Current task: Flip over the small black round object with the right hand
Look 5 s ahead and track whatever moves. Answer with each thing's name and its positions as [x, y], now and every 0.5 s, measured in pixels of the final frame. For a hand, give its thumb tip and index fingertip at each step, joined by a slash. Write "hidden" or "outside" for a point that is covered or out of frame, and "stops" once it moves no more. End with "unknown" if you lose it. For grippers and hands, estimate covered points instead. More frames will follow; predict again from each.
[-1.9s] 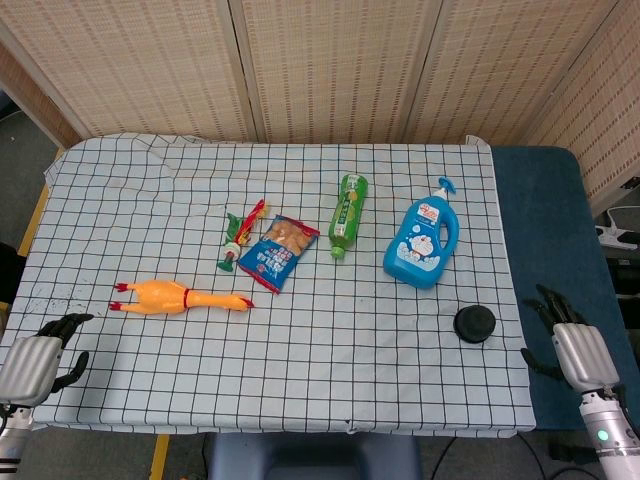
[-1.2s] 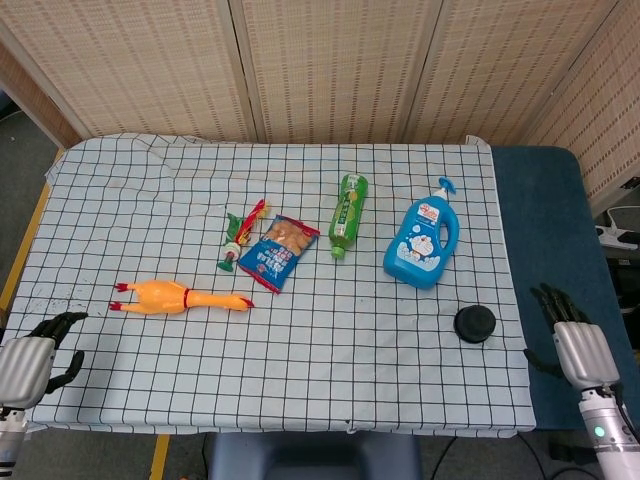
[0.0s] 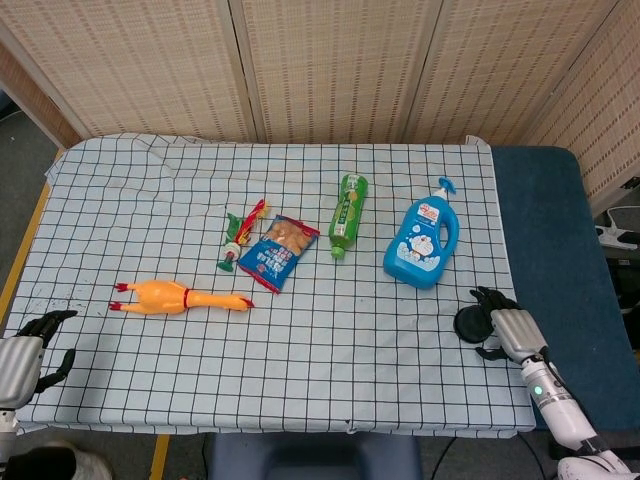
black dice cup cover: [475, 324] [475, 324] [478, 328] [476, 325] [471, 306] [534, 309] [489, 305] [513, 301] [484, 303] [470, 308] [467, 310]
black round dice tray: [472, 324] [472, 324] [475, 327] [474, 324] [472, 307] [531, 310] [488, 306] [511, 302] [484, 304] [470, 308] [466, 310]
right robot hand: [476, 349]/[470, 291] [474, 348]/[465, 300] [478, 349]/[458, 319] [478, 346]/[454, 317] [472, 330]/[459, 290] [533, 338]/[518, 298] [486, 329]/[475, 289] [512, 324]/[501, 285] [486, 326]/[472, 286] [474, 330]/[462, 288] [472, 332]/[461, 289]

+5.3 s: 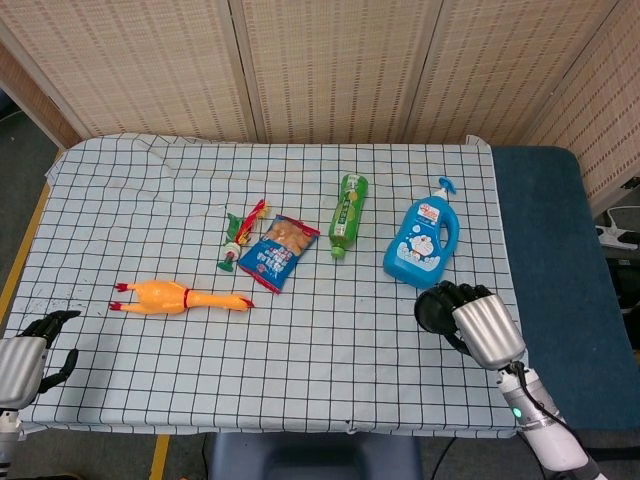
black dice cup cover: [438, 311] [479, 308] [487, 308] [487, 311] [487, 312] [484, 319] [483, 321] [480, 319] [492, 313] [521, 318] [532, 327]
black round dice tray: [438, 312] [478, 308] [485, 308] [485, 311] [485, 312] [482, 319] [481, 321] [477, 318] stops
right robot hand: [445, 334]/[431, 291] [483, 330]/[474, 287] [490, 329]/[482, 288] [496, 330]/[489, 283] [501, 329]/[497, 277] [504, 327]/[502, 300] [505, 330]/[501, 298] [487, 336]/[479, 297] [495, 332]/[489, 292] [521, 338]/[513, 302] [532, 350]/[527, 302]

